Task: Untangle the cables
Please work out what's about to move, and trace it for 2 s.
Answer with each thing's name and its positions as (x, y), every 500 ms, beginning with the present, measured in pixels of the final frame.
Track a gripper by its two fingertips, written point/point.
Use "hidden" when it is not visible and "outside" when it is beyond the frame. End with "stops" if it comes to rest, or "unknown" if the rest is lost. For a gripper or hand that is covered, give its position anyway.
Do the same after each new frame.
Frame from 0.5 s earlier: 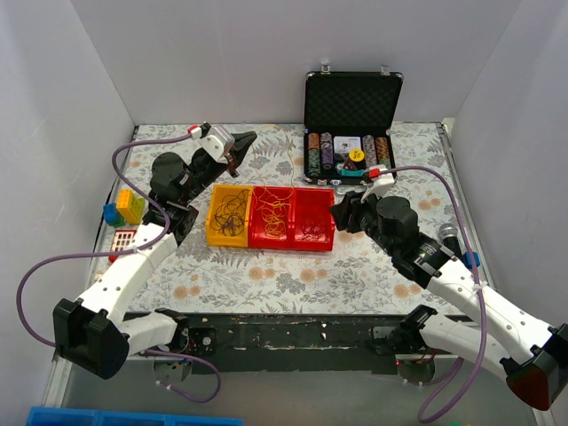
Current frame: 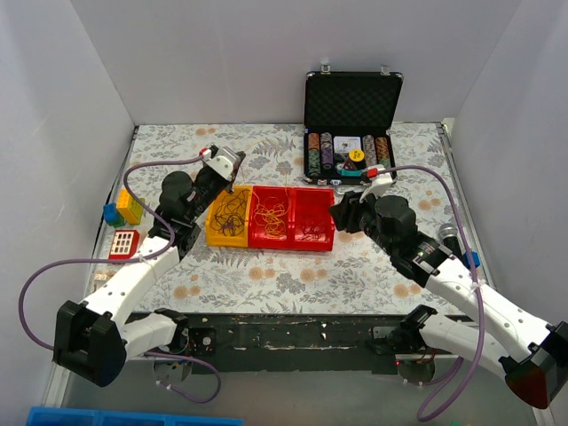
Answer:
robot's left gripper: (244, 153)/(246, 154) (253, 171)/(255, 172) (264, 195)/(265, 197) (277, 216)/(278, 217) (273, 189)/(292, 214)
robot's right gripper: (330, 207)/(342, 204) (330, 211)/(342, 208) (330, 214)/(340, 212) (327, 217)/(337, 215) (326, 220)/(339, 217)

